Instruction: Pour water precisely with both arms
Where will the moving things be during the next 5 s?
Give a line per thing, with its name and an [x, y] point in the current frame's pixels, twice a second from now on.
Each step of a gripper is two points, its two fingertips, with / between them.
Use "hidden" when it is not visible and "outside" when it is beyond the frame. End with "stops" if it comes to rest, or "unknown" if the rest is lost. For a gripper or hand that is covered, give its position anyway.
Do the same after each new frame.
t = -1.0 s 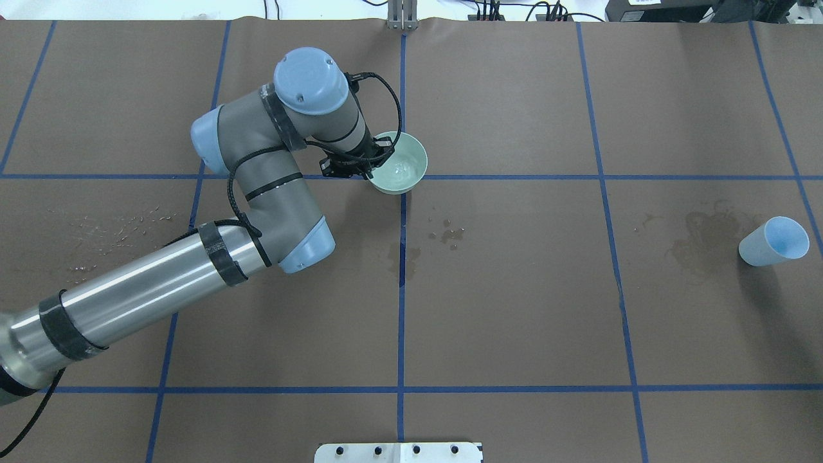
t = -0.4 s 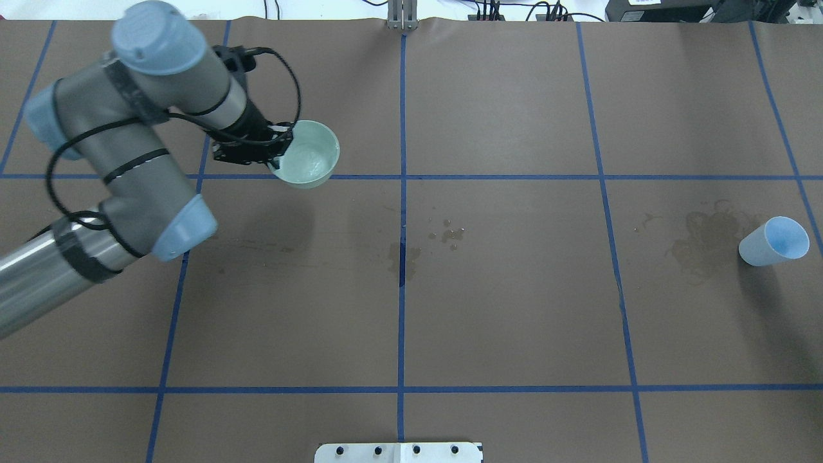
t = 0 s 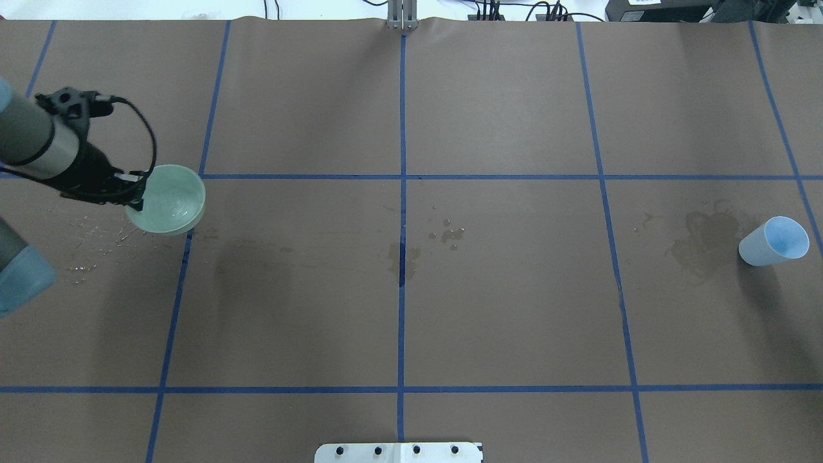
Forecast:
pale green bowl: [166, 201] [109, 240] [112, 259] [115, 276] [116, 284] stops
robot's left gripper: [142, 204]/[143, 204] [76, 245]/[78, 245] [85, 270]/[86, 270] [86, 282]/[94, 282] [57, 270]/[102, 268] outside/[26, 194] outside outside outside stops

